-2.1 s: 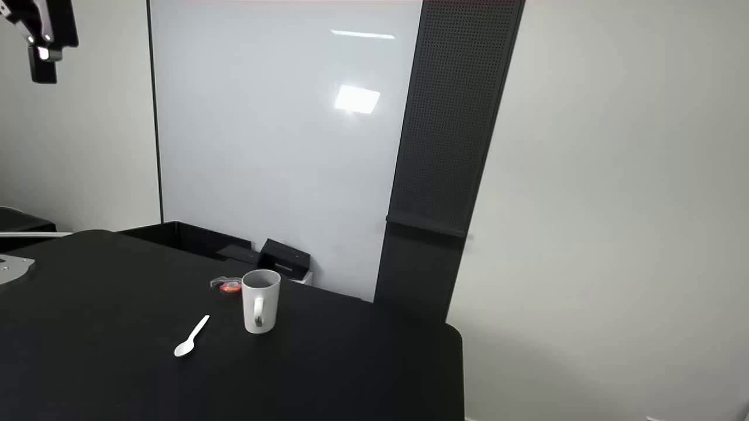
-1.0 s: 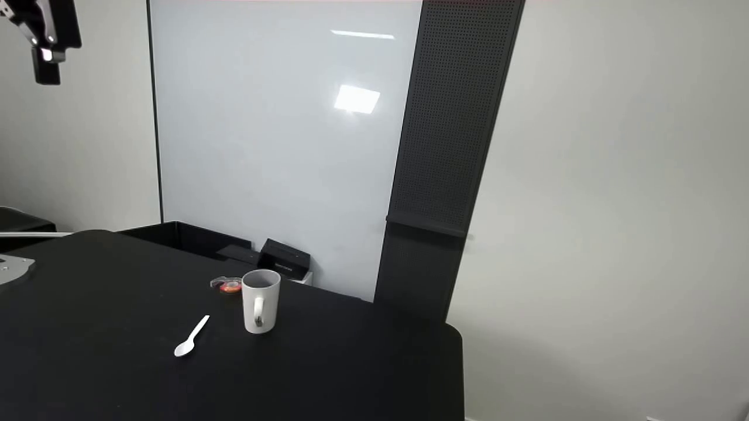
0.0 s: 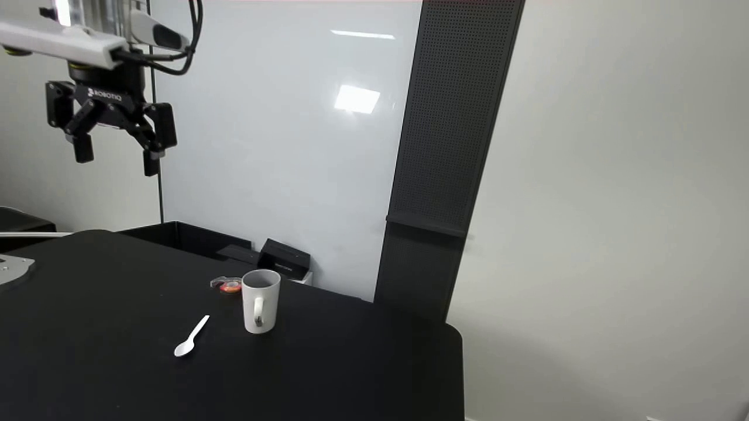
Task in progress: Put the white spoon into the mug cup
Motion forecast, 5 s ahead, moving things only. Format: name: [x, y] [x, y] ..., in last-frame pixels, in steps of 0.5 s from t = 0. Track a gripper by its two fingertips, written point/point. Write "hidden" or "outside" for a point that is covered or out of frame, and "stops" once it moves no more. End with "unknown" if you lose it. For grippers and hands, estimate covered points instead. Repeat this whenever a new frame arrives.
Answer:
gripper: [148, 171]/[87, 159] [202, 199]/[151, 190] [224, 213]/[181, 205] [224, 221]/[183, 213] [224, 220]/[183, 212] [225, 232]/[184, 225] [225, 250]/[184, 243] [222, 264]/[180, 258] [223, 275]/[182, 269] [226, 287]/[184, 282] [221, 294]/[179, 291]

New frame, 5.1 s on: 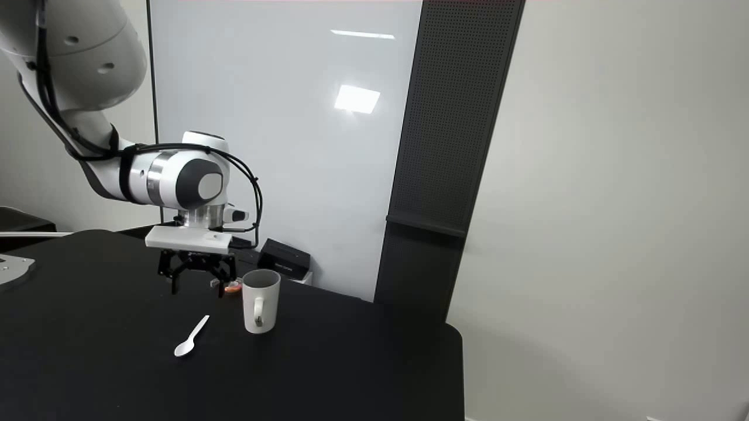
white plastic spoon: [191, 337] [191, 337] [191, 337] [191, 337] [191, 337] [191, 337] [191, 337] [192, 337] [193, 337] [201, 312] [216, 286]
gripper: [220, 296]/[178, 292] [211, 307]/[168, 304] [212, 312]/[170, 310] [215, 321]/[173, 318] [216, 323]/[175, 320] [214, 328]/[173, 325] [208, 334]/[176, 332] [197, 333]/[188, 333] [201, 333]/[197, 333] [209, 310]/[204, 310] [223, 278]/[219, 277]

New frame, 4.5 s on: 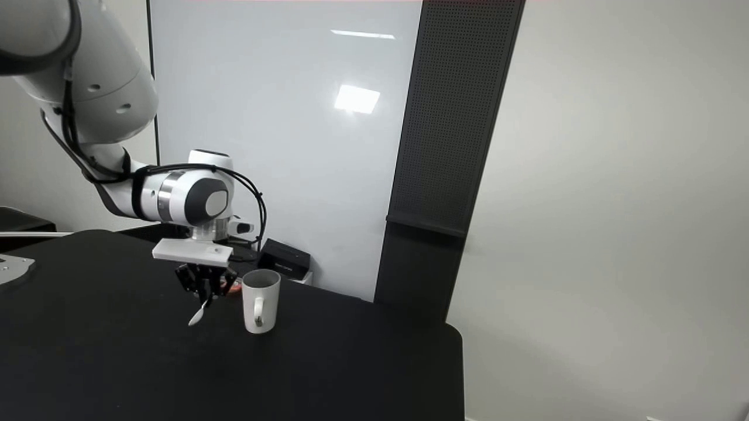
white plastic spoon: [201, 310] [217, 284] [232, 260] [256, 245] [269, 244] [274, 250] [268, 256] [266, 262] stops
gripper: [209, 308]/[205, 307] [224, 276]/[221, 275] [244, 259]/[241, 259] [267, 242]/[264, 241] [282, 234]/[279, 233] [287, 241]/[284, 241] [280, 246]/[277, 246] [274, 253]/[271, 252] stops

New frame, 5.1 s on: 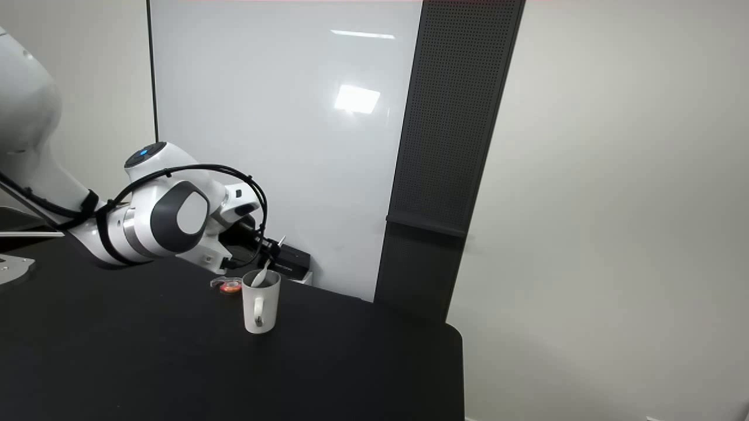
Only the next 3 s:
white plastic spoon: [267, 264] [267, 266] [264, 295] stops
gripper: [275, 259]/[272, 258] [273, 264]/[271, 263] [274, 266]/[270, 265] [280, 270]/[264, 265] [278, 261]/[253, 254] [266, 254]/[239, 248] [251, 262]/[221, 253]

